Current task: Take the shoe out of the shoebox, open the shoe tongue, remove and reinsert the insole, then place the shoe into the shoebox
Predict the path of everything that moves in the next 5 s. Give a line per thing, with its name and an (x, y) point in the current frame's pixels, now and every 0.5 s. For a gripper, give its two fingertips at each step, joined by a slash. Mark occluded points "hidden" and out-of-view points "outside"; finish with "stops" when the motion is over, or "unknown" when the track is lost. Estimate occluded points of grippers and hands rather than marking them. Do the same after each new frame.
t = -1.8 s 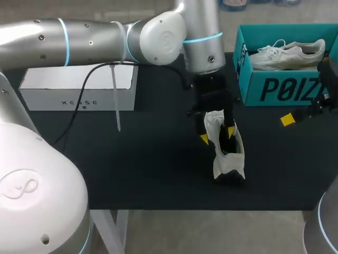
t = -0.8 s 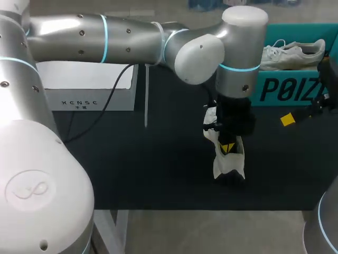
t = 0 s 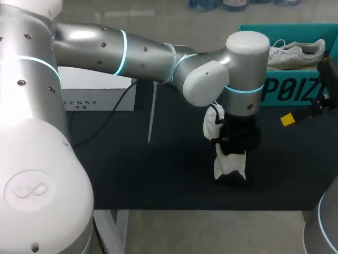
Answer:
robot's left gripper: (234, 161)/(234, 161) (233, 153)/(233, 153) (233, 156)/(233, 156) (234, 149)/(234, 149) (227, 142)/(227, 142) (234, 140)/(230, 140) (241, 141)/(219, 146) (241, 134)/(216, 141) (233, 116)/(208, 122) (228, 118)/(223, 119) (229, 131)/(229, 131)

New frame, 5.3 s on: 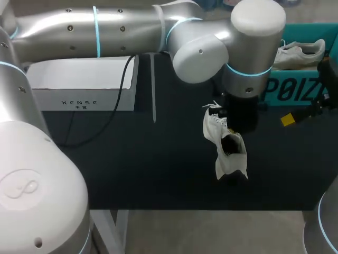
robot's left gripper: (233, 131)/(233, 131) (232, 149)/(232, 149) (229, 152)/(228, 151) (235, 159)/(225, 140) (229, 167)/(217, 143) (238, 162)/(230, 139) (241, 169)/(222, 149) (226, 180)/(198, 165) (227, 177)/(196, 171) (213, 182)/(184, 189) (204, 176)/(184, 197)

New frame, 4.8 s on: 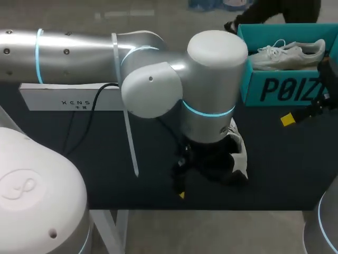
robot's left gripper: (206, 179)/(182, 195) (200, 173)/(188, 199) (192, 163)/(193, 193) (208, 157)/(215, 185) (227, 149)/(234, 175) (234, 150)/(243, 175) (232, 153)/(241, 177) (233, 154)/(241, 177) (233, 158)/(239, 175) (231, 158)/(238, 176) (234, 162)/(238, 173)

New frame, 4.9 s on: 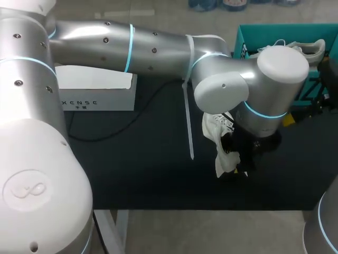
white sneaker with black stripes: (225, 142) (222, 140) (213, 135) (205, 132) (190, 129) (170, 120) (157, 114) (148, 106) (111, 91) (71, 58) (73, 62)
robot's left gripper: (234, 161)/(238, 172) (234, 166)/(236, 172) (230, 170)/(231, 172) (210, 169)/(210, 171) (178, 168)/(176, 169) (146, 150)/(145, 152) (137, 148)/(136, 149) (126, 139)/(124, 140) (69, 108)/(66, 108) (27, 81)/(24, 82) (26, 81)/(24, 82)

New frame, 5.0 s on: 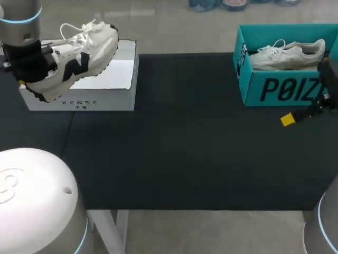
white sneaker with black stripes: (73, 62) (69, 62) (59, 62) (50, 63) (33, 53) (53, 59) (62, 60) (69, 63) (73, 70) (77, 77) (79, 80)
robot's left gripper: (26, 81)/(24, 82) (25, 81)/(23, 82) (5, 69)/(2, 70) outside outside (3, 49)/(0, 49) (17, 54)/(15, 54) (23, 56)/(21, 56) (29, 62)/(27, 61) (36, 69)/(33, 69) (39, 77)/(37, 76)

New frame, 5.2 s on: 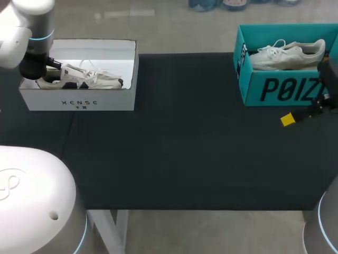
robot's left gripper: (39, 77)/(37, 76) (44, 76)/(31, 73) (47, 63)/(22, 61) (44, 63)/(16, 61) stops
robot's right gripper: (283, 123)/(295, 119) (283, 123)/(295, 119) (283, 123)/(295, 119) (283, 123)/(295, 119) (301, 94)/(318, 89) (304, 63)/(327, 54) (293, 57)/(319, 44) (301, 47)/(326, 39) (310, 46)/(334, 43) stops

